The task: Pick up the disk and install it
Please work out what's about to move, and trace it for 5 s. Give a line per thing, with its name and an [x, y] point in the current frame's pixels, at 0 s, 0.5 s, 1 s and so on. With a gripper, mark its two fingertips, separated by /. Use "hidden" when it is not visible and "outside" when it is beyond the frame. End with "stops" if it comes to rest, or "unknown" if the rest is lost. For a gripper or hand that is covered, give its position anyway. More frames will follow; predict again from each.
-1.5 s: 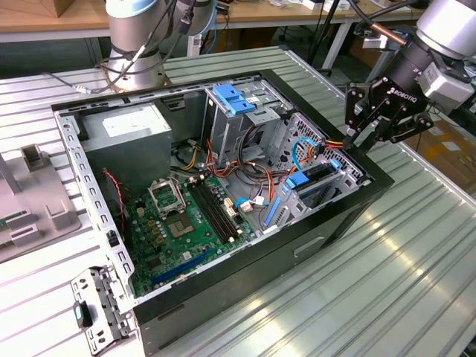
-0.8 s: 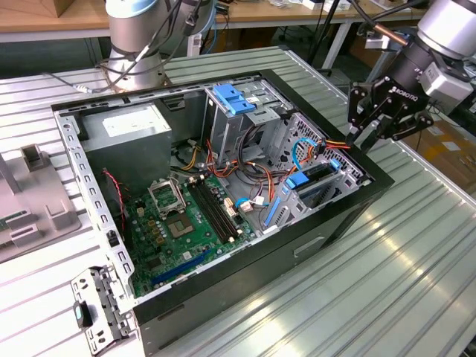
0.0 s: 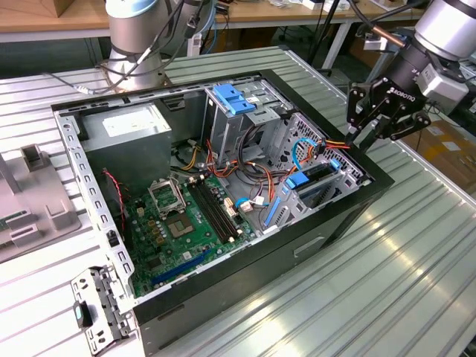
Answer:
gripper: [349, 141]/[363, 147] [348, 142]/[362, 147] [348, 143]/[362, 148] [348, 143]/[361, 148] [353, 145]/[356, 146] [353, 145]/[356, 146] [354, 143]/[358, 144] [353, 141]/[357, 142] [351, 139]/[355, 140] stops

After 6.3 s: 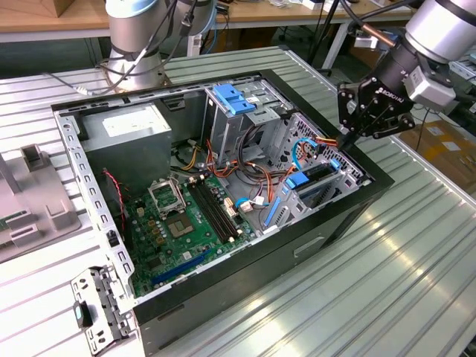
multicolored SATA power cable: [315, 144] [314, 144] [313, 145] [312, 147] [310, 148] [308, 150] [306, 152] [304, 153] [302, 154] stops
gripper: [342, 142]/[345, 144] [340, 143]/[344, 145] [338, 144]/[342, 145] [336, 145]/[340, 147] [337, 149]/[341, 150] [334, 151]/[338, 152] [332, 153]/[336, 155] [328, 156]/[332, 158] [324, 159]/[328, 160] stops

